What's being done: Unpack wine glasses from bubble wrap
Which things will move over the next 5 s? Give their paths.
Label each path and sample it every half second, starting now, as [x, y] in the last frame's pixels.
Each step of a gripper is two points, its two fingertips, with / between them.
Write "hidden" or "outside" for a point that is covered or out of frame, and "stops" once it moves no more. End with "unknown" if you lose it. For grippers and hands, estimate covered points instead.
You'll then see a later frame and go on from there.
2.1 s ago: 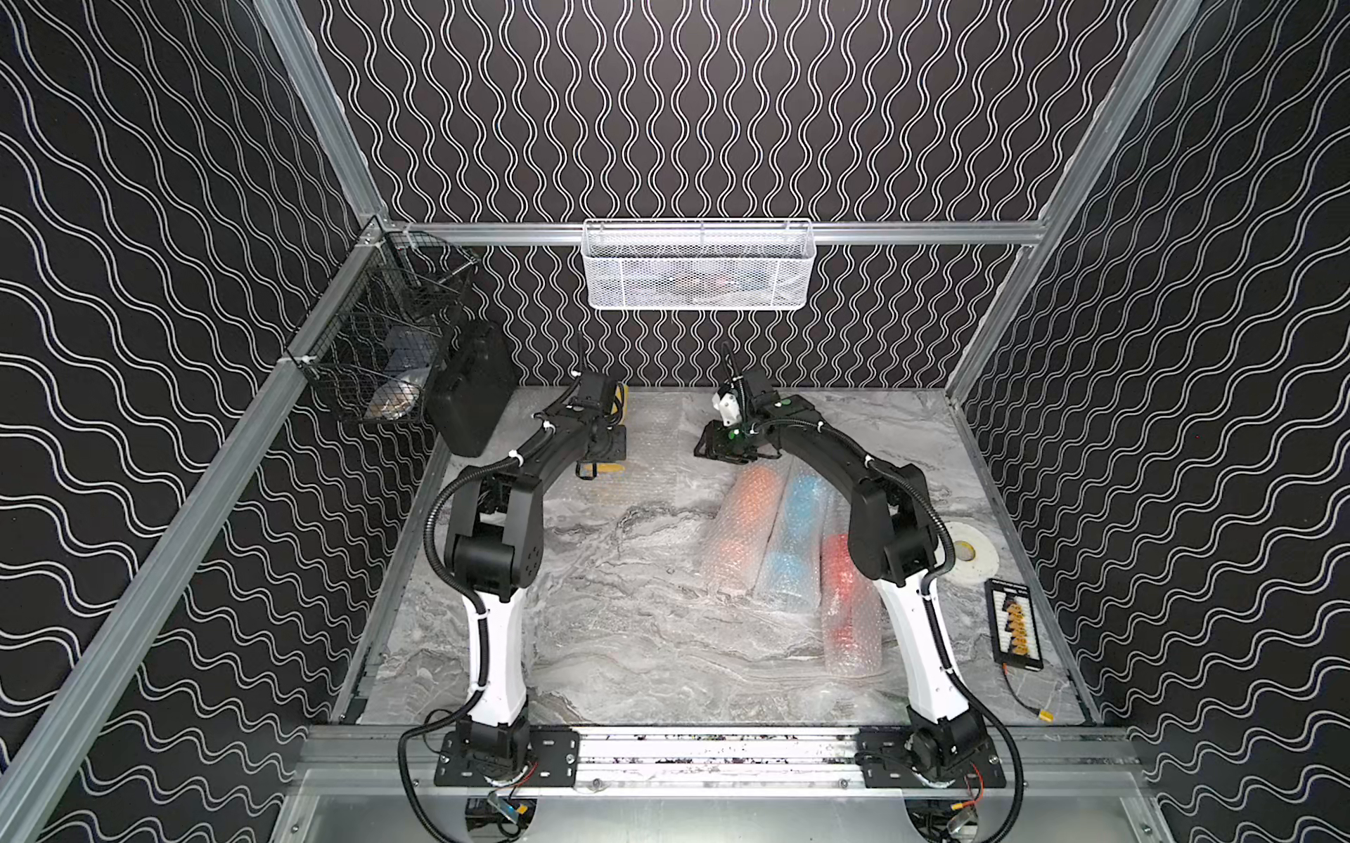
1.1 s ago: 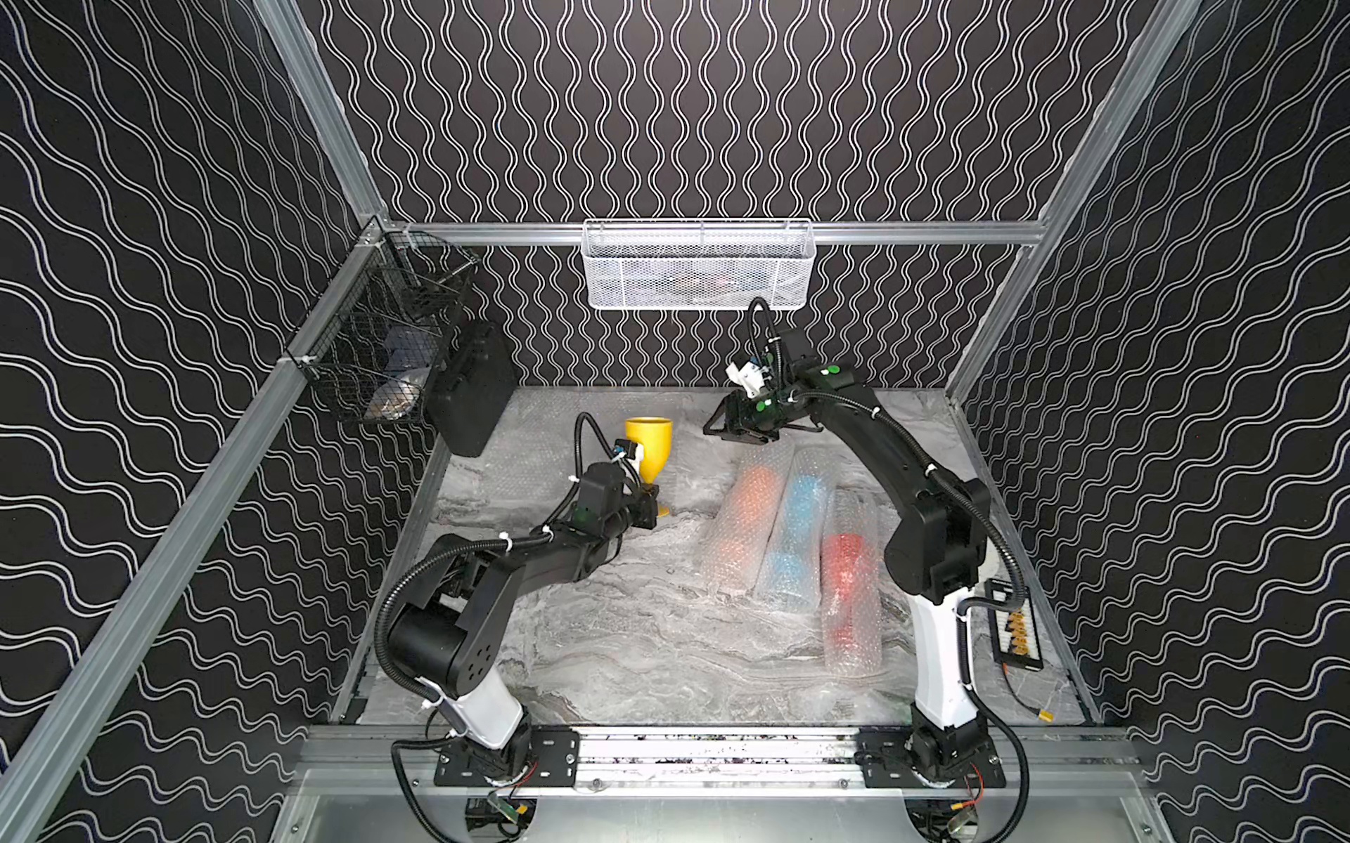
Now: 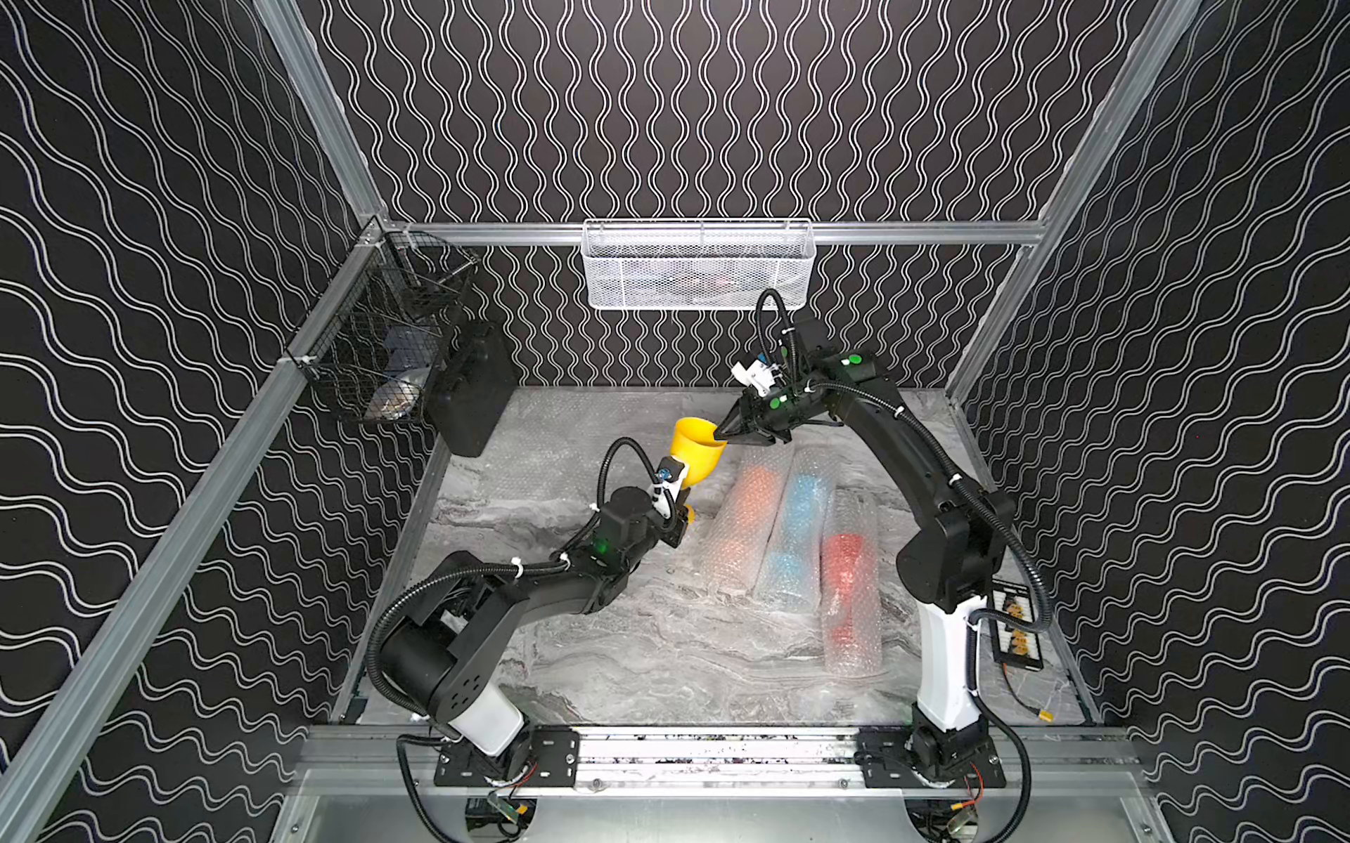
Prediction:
yellow wine glass: [692, 464] [696, 460] [701, 449] [707, 427] [714, 405] [715, 402] stops
robot's left gripper: [684, 488]/[689, 491] [683, 483]/[694, 489] [666, 479]/[703, 496] [653, 494]/[693, 505] [649, 509]/[688, 517] [642, 509]/[682, 515] [639, 509]/[679, 515] [638, 509]/[678, 516] [671, 512]/[707, 521] [704, 530]/[732, 537] [717, 545]/[732, 548]
robot's right gripper: [715, 437]/[722, 440] [724, 438]/[724, 438] [730, 435]/[731, 435] [744, 412]/[745, 412] [741, 387]/[741, 387] [741, 389]/[741, 389] [735, 384]/[747, 384] [733, 376]/[745, 376] [736, 427]/[750, 428] [755, 473]/[771, 475] [767, 494]/[784, 496]

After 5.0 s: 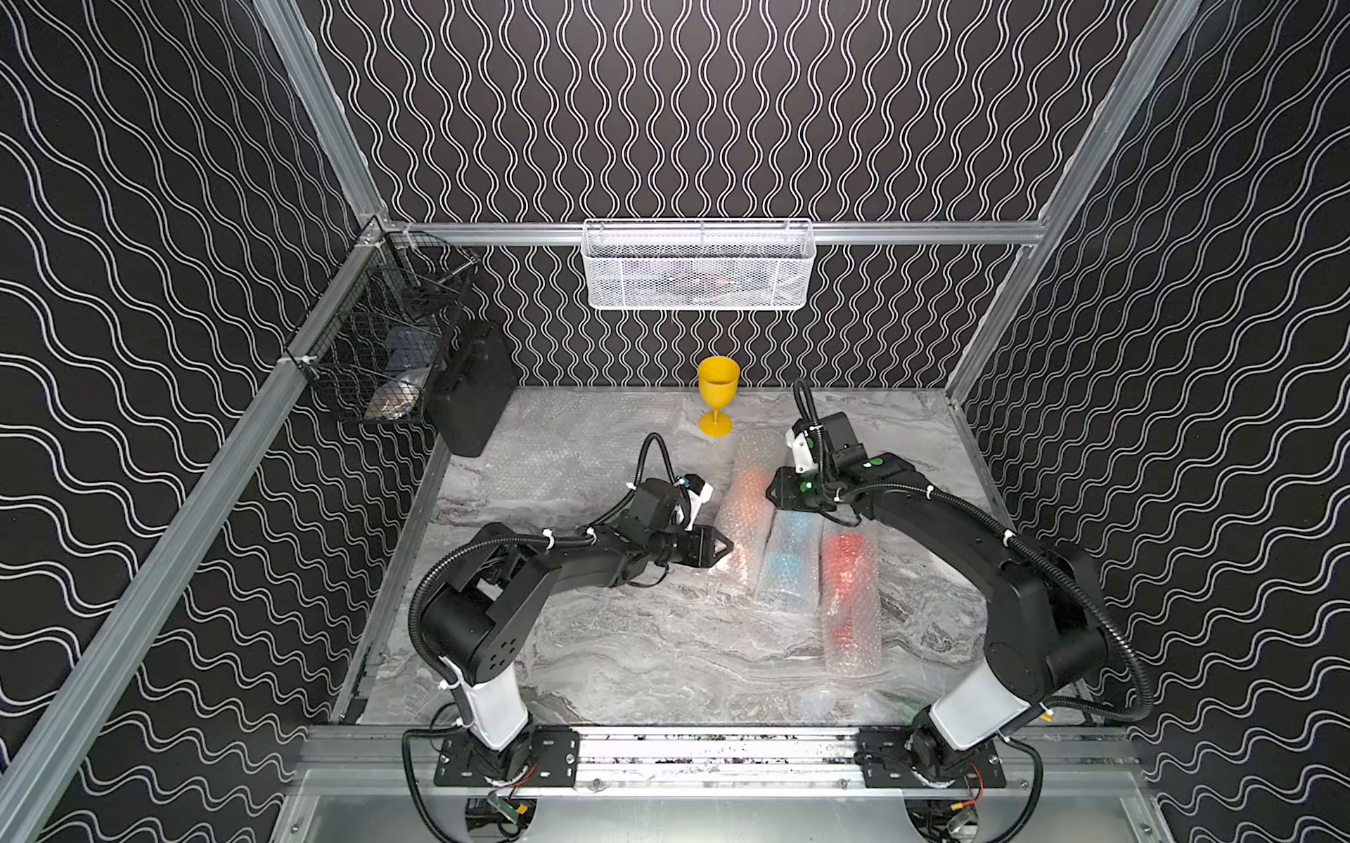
orange wine glass: [745, 521] [740, 525] [738, 554] [723, 558] stops
clear bubble wrap sheet: [742, 521] [740, 523] [736, 550] [723, 558] [728, 558] [715, 565] [715, 571] [714, 571] [719, 571] stops
robot's left gripper: [717, 545]/[732, 548] [720, 546]/[725, 547] [725, 585]/[730, 587] [738, 594]/[742, 596] [728, 577]/[753, 588] [692, 555]/[724, 567] [650, 543]/[681, 544] [632, 557]/[658, 548] [642, 557]/[665, 548] [673, 560]/[689, 555] [702, 559]/[722, 556]
robot's right gripper: [767, 494]/[784, 496] [763, 500]/[780, 501] [744, 532]/[760, 534] [720, 537]/[735, 539] [733, 524]/[750, 525] [716, 515]/[735, 514] [696, 525]/[718, 520] [682, 541]/[708, 527] [708, 541]/[719, 534] [722, 534]/[723, 534] [726, 532]/[727, 532]

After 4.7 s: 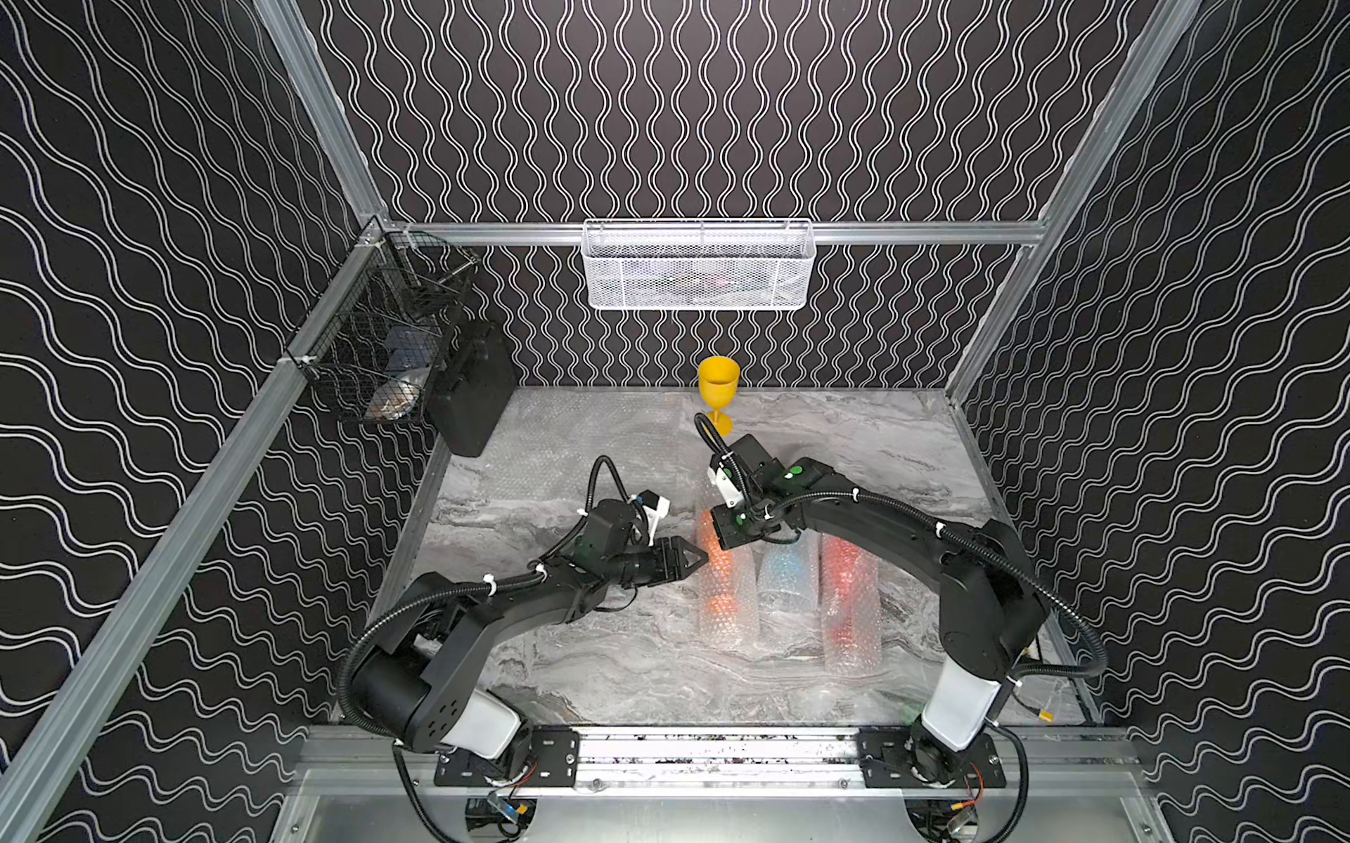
orange wine glass: [721, 569] [721, 567] [721, 567] [716, 566] [705, 570] [701, 573] [699, 573] [698, 574] stops
clear bubble wrap sheet: [726, 571] [726, 571] [726, 571] [719, 570] [707, 575] [703, 577] stops
robot's left gripper: [689, 564]/[707, 559] [703, 557]/[722, 555] [713, 558]/[723, 557] [712, 546]/[713, 546] [699, 557]/[699, 557] [701, 556]/[701, 556] [700, 557]/[700, 557] [698, 558]/[698, 558] stops

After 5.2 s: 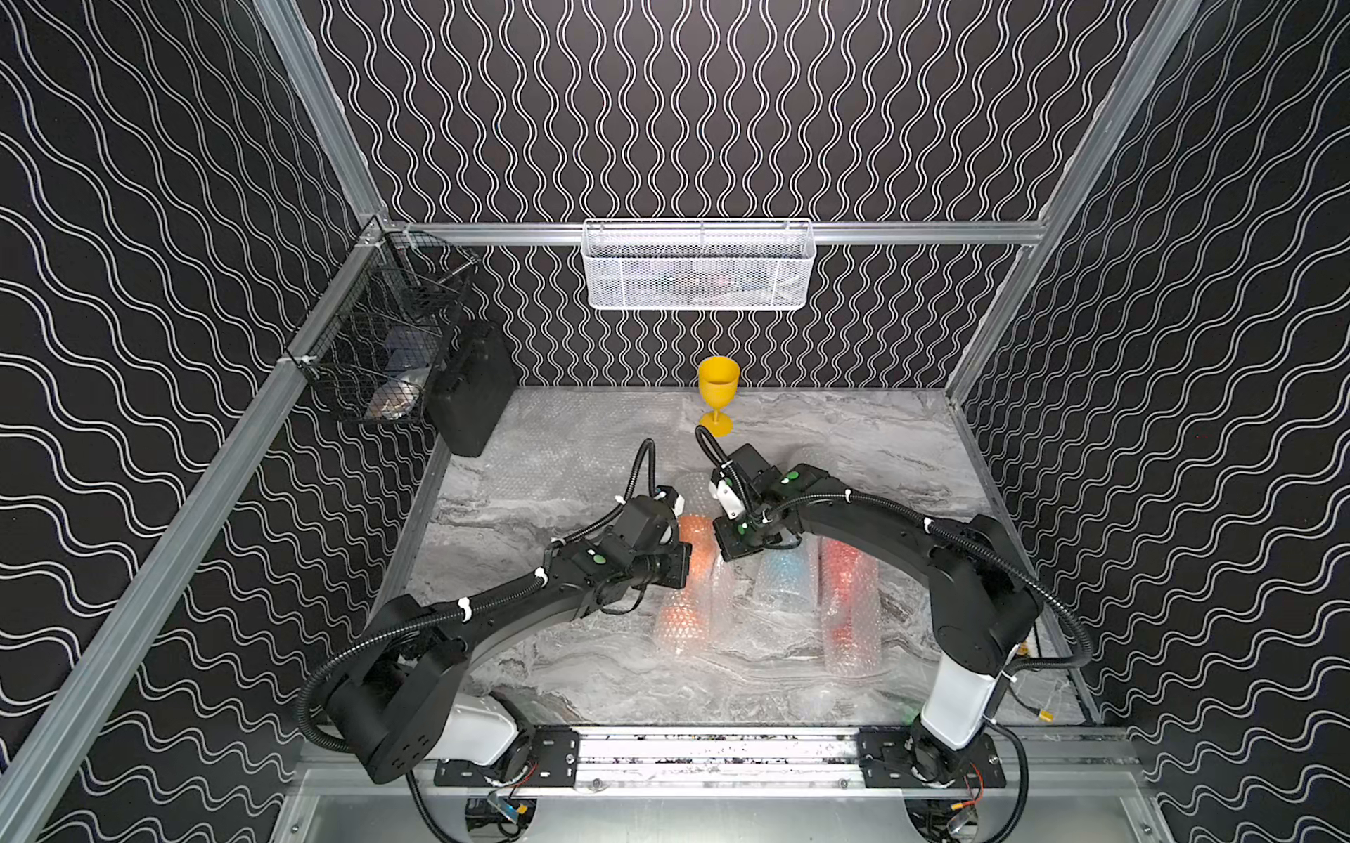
orange wine glass: [688, 573] [686, 573] [687, 573] [681, 577] [660, 588] [645, 599] [648, 599] [649, 598] [634, 593] [616, 586] [620, 584]
clear bubble wrap sheet: [696, 573] [696, 572] [702, 571] [705, 575] [696, 588] [694, 598] [698, 601] [701, 603] [696, 599] stops
robot's left gripper: [687, 559]/[687, 559] [682, 559]/[682, 559] [676, 562]/[676, 562] [671, 566]/[671, 566] [639, 583]/[639, 583] [604, 592]/[620, 592] [622, 570]/[642, 571] [667, 587]/[685, 590] [635, 598]/[652, 600] [583, 584]/[599, 582] [584, 566]/[602, 563]
robot's right gripper: [726, 549]/[727, 549] [726, 548]/[727, 547] [734, 545]/[735, 545] [735, 547]/[736, 547] [727, 569]/[728, 569] [708, 579]/[709, 579] [710, 588]/[713, 587] [711, 591]/[721, 589] [713, 588]/[723, 586] [717, 590]/[727, 588] [717, 577]/[733, 573]

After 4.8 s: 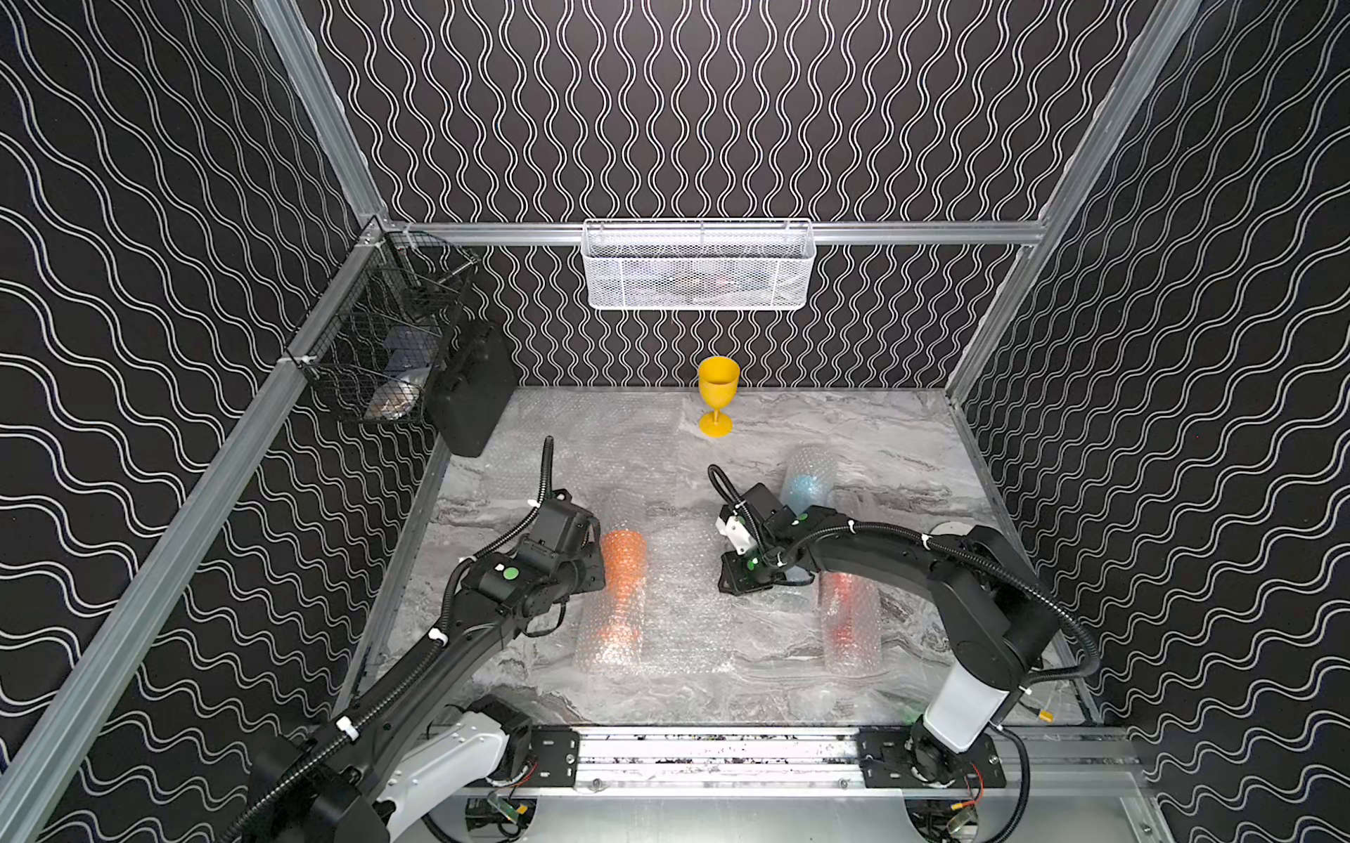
orange wine glass: [620, 584] [620, 584] [618, 583] [618, 580] [620, 580] [618, 580] [612, 580] [612, 581] [618, 576] [642, 555] [676, 543]
clear bubble wrap sheet: [688, 592] [688, 592] [684, 595] [665, 598] [651, 600] [648, 601] [648, 601] [648, 601] [648, 601] [637, 595] [619, 587]
robot's left gripper: [580, 565]/[597, 562] [590, 565]/[607, 562] [570, 544]/[588, 540] [540, 526]/[559, 521] [549, 545]/[567, 541] [580, 572]/[596, 567] [581, 590]/[594, 584] [585, 595]/[597, 589] [586, 592]/[597, 587] [553, 565]/[567, 558] [499, 565]/[515, 557]
robot's right gripper: [720, 588]/[731, 586] [692, 575]/[709, 571] [621, 601]/[636, 597] [550, 587]/[565, 584] [592, 559]/[612, 555] [625, 554]/[656, 549] [608, 565]/[650, 557] [594, 569]/[636, 563] [596, 569]/[633, 566] [611, 547]/[644, 546] [659, 537]/[689, 533]

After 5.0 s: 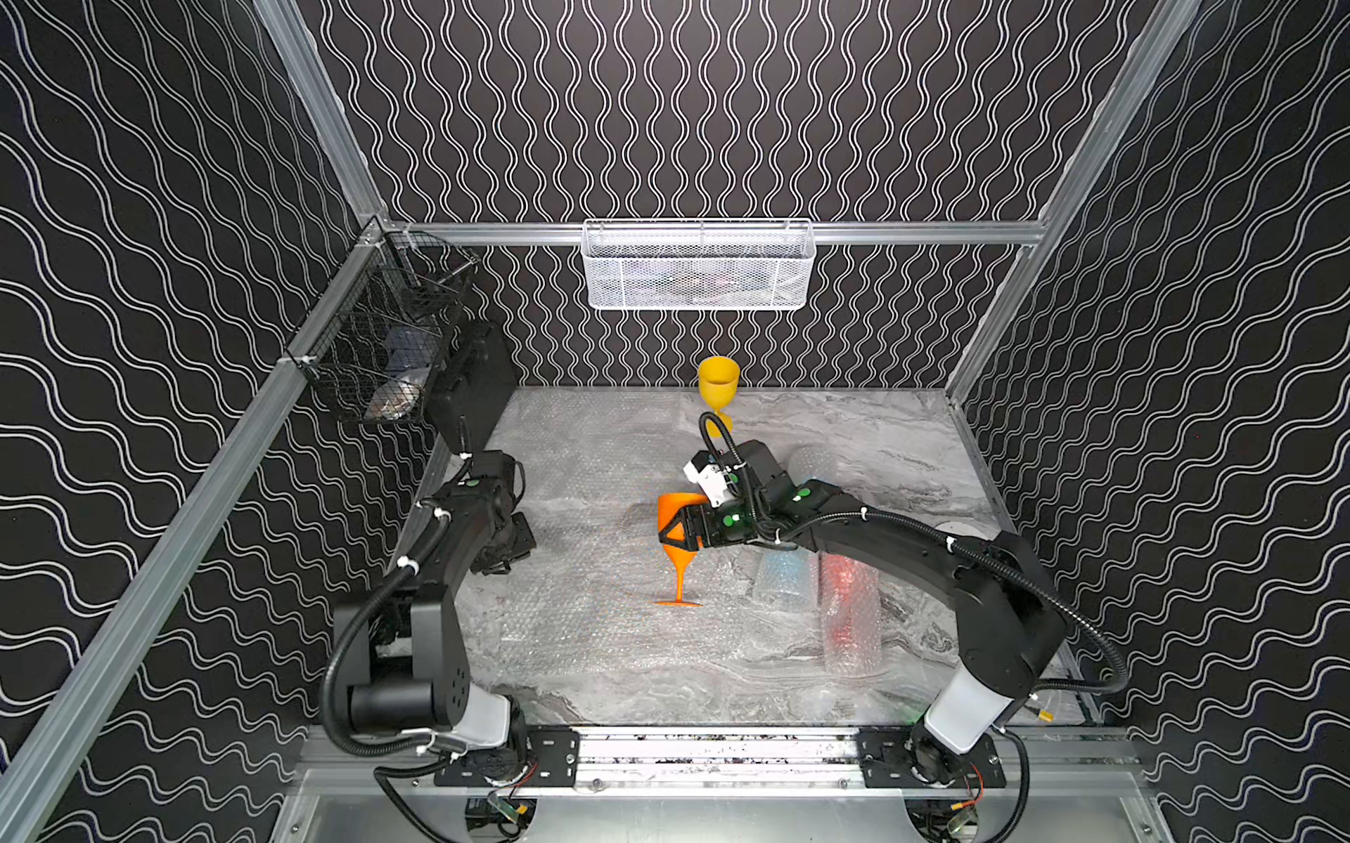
orange wine glass: [679, 544] [687, 547] [690, 548] [690, 547] [690, 546] [691, 543] [694, 538] [702, 518] [727, 476] [751, 434] [765, 407]
clear bubble wrap sheet: [618, 586] [613, 586] [609, 586] [604, 585] [597, 582] stops
robot's left gripper: [497, 564]/[514, 557] [498, 583]/[516, 577] [514, 579]/[516, 578] [495, 573]/[495, 573] [473, 563]/[473, 563] [464, 555]/[464, 555] [454, 538]/[465, 532] [505, 525]/[519, 518] [534, 517]/[546, 510] stops
robot's right gripper: [662, 537]/[692, 534] [673, 542]/[700, 539] [673, 541]/[700, 538] [674, 540]/[701, 538] [675, 540]/[702, 538] [675, 539]/[702, 537] [678, 532]/[706, 531] [688, 510]/[719, 509] [722, 465]/[757, 467] [736, 419]/[772, 420] [750, 399]/[786, 396]

